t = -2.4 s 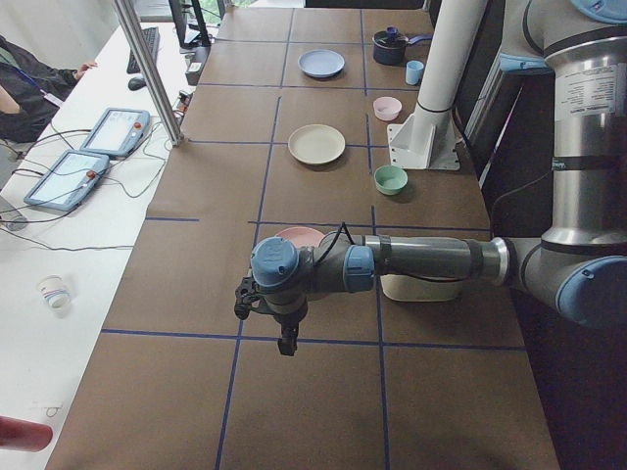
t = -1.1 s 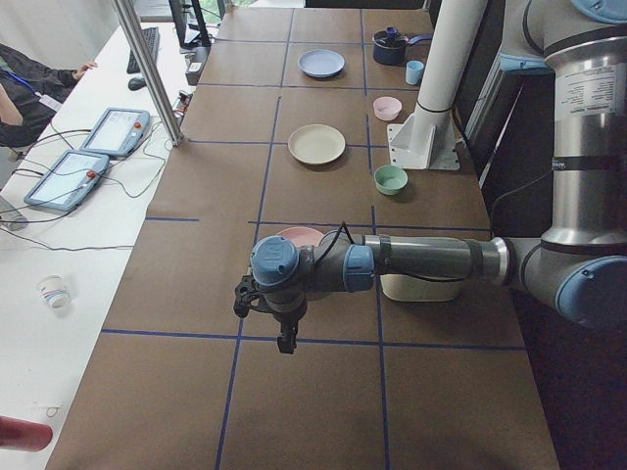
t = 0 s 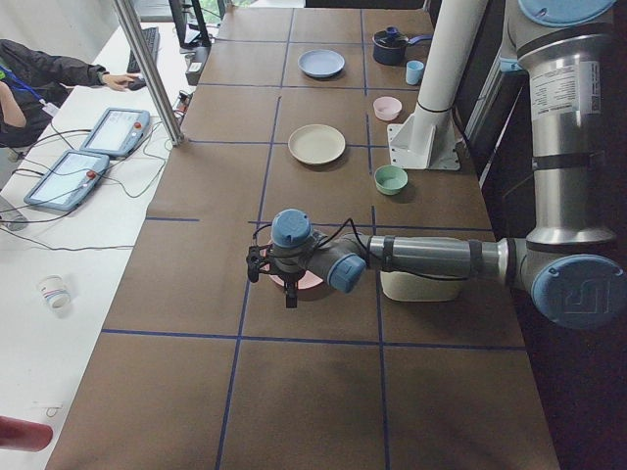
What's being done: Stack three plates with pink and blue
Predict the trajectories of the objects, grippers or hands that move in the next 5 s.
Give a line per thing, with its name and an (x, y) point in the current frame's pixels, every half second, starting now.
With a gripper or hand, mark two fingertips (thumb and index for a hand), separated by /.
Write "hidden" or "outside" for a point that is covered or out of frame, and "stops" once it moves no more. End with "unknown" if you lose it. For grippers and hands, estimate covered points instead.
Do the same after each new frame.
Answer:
pink plate: (300, 257) (300, 257) (300, 257) (300, 253) (298, 233) (297, 205) (297, 174) (296, 144) (302, 138) (310, 135) (317, 132)
hand on the right: (127, 88)/(138, 78) (127, 88)/(138, 79) (126, 88)/(138, 80) (124, 88)/(137, 80) (112, 88)/(128, 81) outside outside outside outside outside outside
hand on the left: outside outside outside outside outside outside outside (13, 88)/(7, 81) (21, 85)/(15, 78) (29, 82)/(24, 74) (37, 78)/(33, 70)
robot's left gripper: (292, 301)/(292, 272) (301, 302)/(299, 275) (305, 297)/(303, 279) (309, 286)/(309, 283) (305, 269)/(305, 267) (291, 232)/(291, 230) (297, 188)/(297, 187) (310, 163)/(309, 162) (315, 149)/(315, 148) (322, 146)/(322, 145) (328, 146)/(328, 145)
robot's right gripper: (319, 1)/outside (319, 1)/outside (319, 1)/outside (317, 1)/outside (314, 1)/outside (313, 8)/(314, 2) (315, 30)/(317, 25) (319, 47)/(321, 41) (322, 53)/(324, 47) stops

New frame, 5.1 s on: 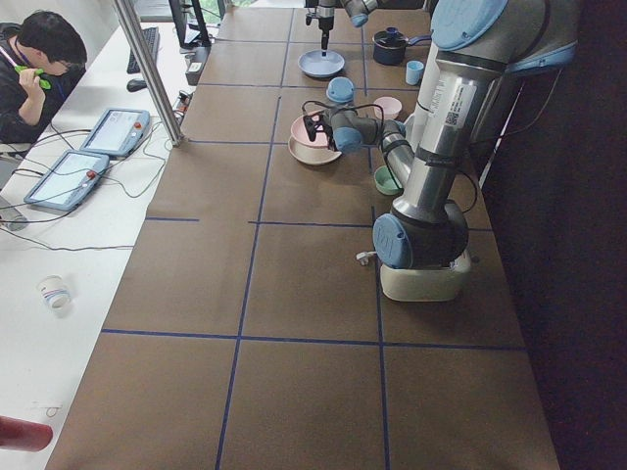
blue plate: (321, 63) (321, 63) (321, 63) (321, 63) (316, 59) (307, 52) (298, 46) (295, 67) (293, 88) (306, 108) (317, 127)
hand on the right: outside outside outside outside outside outside (63, 100)/(71, 96) (67, 93)/(75, 89) (72, 87)/(78, 83) outside outside
hand on the left: (39, 77)/(34, 70) outside outside (22, 70)/(17, 63) outside outside outside outside outside outside (12, 70)/(6, 64)
robot's left gripper: (329, 147)/(329, 146) (332, 150)/(332, 149) (332, 151)/(329, 144) (331, 152)/(324, 132) (327, 151)/(321, 131) (318, 155)/(312, 135) (306, 169)/(304, 149) (292, 193)/(295, 173) (283, 222)/(290, 199) (275, 247)/(284, 222) (270, 270)/(280, 242)
robot's right gripper: (325, 56)/(326, 50) (325, 56)/(326, 50) (325, 56)/(326, 50) (325, 56)/(326, 52) (325, 55)/(325, 54) (320, 44)/(320, 43) (304, 36)/(304, 36) (292, 44)/(292, 44) (303, 85)/(304, 84) (320, 108)/(321, 107) (322, 110)/(322, 109)

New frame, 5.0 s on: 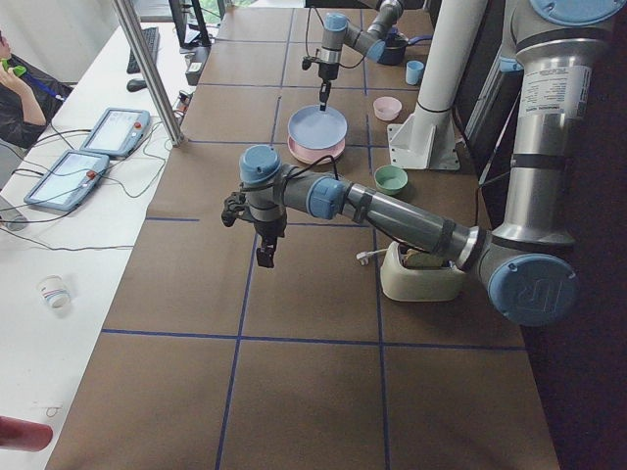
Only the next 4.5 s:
blue plate: (317, 126) (317, 138) stops
robot's left gripper: (270, 269)/(280, 241) (269, 282)/(280, 253) (268, 315)/(278, 283) (273, 350)/(280, 314) (274, 351)/(280, 315) stops
robot's right gripper: (322, 110)/(322, 109) (315, 100)/(318, 96) (300, 67)/(304, 59) (304, 33)/(302, 24) (311, 14)/(310, 8) (313, 8)/(313, 2) stops

